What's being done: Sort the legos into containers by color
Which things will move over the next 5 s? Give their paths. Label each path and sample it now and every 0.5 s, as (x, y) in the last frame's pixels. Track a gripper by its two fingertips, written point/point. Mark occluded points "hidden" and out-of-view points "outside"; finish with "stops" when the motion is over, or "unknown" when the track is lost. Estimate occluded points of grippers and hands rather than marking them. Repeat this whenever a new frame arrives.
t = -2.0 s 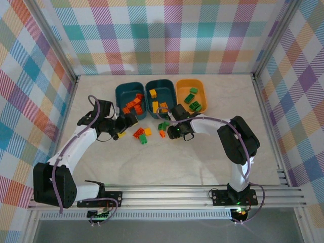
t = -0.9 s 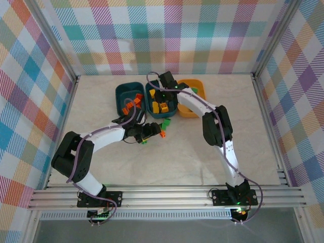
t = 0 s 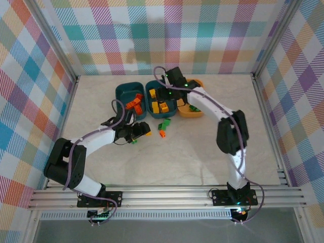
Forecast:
small yellow lego brick: (148, 133) hidden hidden hidden hidden (154, 96) (160, 101) stops
robot's left gripper: (137, 137)/(148, 131) (143, 140)/(154, 136) (142, 138)/(153, 135) (145, 134)/(153, 133) (147, 129)/(152, 129) (153, 94)/(158, 93) (155, 99)/(162, 97) (146, 100)/(160, 97) (132, 127)/(147, 121) (152, 130)/(165, 127) (156, 139)/(166, 136)
robot's right gripper: (159, 95)/(169, 94) (179, 115)/(191, 113) (187, 126)/(199, 124) (187, 125)/(199, 124) (187, 126)/(198, 125) (188, 133)/(199, 133) (188, 132)/(199, 132) (186, 131)/(198, 132) (189, 124)/(204, 124) (193, 128)/(208, 129) (194, 127)/(209, 129)

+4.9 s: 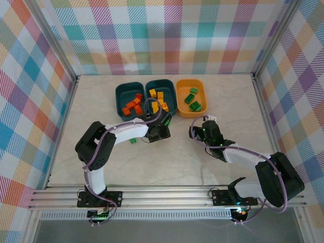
robot's left gripper: (156, 138)/(166, 135) (160, 134)/(167, 133) (163, 133)/(165, 133) (146, 110)/(149, 110) (133, 101)/(135, 100) (129, 102)/(140, 97) (104, 116)/(117, 104) (105, 148)/(116, 134) (105, 151)/(117, 137) (107, 154)/(118, 140) (118, 159)/(127, 146)
robot's right gripper: (193, 128)/(209, 129) (194, 127)/(209, 129) (193, 127)/(209, 128) (193, 127)/(209, 128) (193, 128)/(208, 129) (179, 128)/(194, 127) (148, 137)/(163, 133) (126, 143)/(140, 138) (129, 138)/(135, 136) (143, 139)/(148, 137) (174, 111)/(180, 112)

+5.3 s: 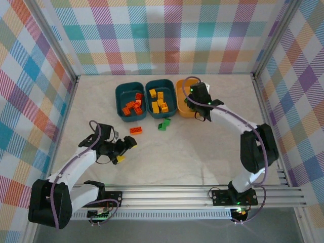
green lego brick: (162, 127) (162, 127) (162, 127) (162, 127) hidden hidden (159, 121) (150, 127) (145, 130) hidden hidden
robot's left gripper: (125, 157)/(136, 146) (122, 154)/(135, 144) (120, 153)/(133, 142) (120, 157)/(131, 144) (118, 159)/(129, 146) (115, 159)/(127, 146) (116, 161)/(128, 148) (120, 156)/(132, 144) (111, 154)/(123, 140) (110, 158)/(121, 144) (110, 159)/(122, 145)
robot's right gripper: (191, 99)/(196, 101) (188, 96)/(194, 98) (184, 100)/(196, 102) (162, 120)/(175, 122) (158, 125)/(166, 126) (160, 128)/(164, 129) (167, 116)/(170, 117) (186, 98)/(190, 99) (142, 130)/(153, 127) (142, 129)/(152, 127) (147, 129)/(152, 128)

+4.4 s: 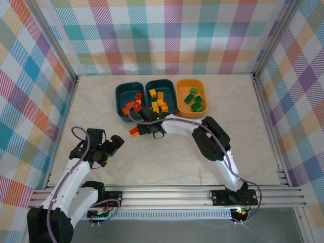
robot's left gripper: (110, 157)/(121, 143) (110, 159)/(122, 145) (111, 159)/(122, 145) (128, 154)/(141, 144) (128, 149)/(141, 139) (120, 149)/(133, 137) (119, 149)/(132, 137) (119, 151)/(132, 140) (124, 144)/(137, 134) (127, 139)/(139, 132) (129, 132)/(141, 126)
robot's right gripper: (142, 129)/(151, 126) (146, 130)/(153, 128) (149, 126)/(154, 125) (186, 94)/(191, 94) (185, 98)/(196, 98) (162, 121)/(175, 119) (159, 121)/(170, 120) (164, 124)/(170, 123) (180, 106)/(187, 106) (186, 95)/(197, 96) (188, 115)/(201, 116)

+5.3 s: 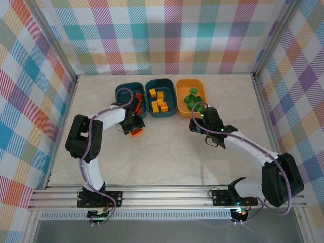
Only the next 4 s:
long orange lego brick: (136, 132) (141, 116) (136, 103) (129, 97) (127, 96) stops
robot's left gripper: (131, 132)/(141, 128) (138, 125)/(147, 121) (126, 101)/(134, 96) (122, 99)/(137, 91) (97, 111)/(113, 101) (94, 127)/(113, 120) (93, 127)/(111, 122) (102, 120)/(119, 118) (104, 121)/(121, 120)
robot's right gripper: (193, 123)/(207, 124) (194, 123)/(208, 125) (197, 123)/(211, 125) (198, 122)/(215, 124) (202, 119)/(219, 122) (207, 123)/(225, 121) (216, 121)/(233, 121) (215, 115)/(232, 115) (215, 115)/(232, 116)

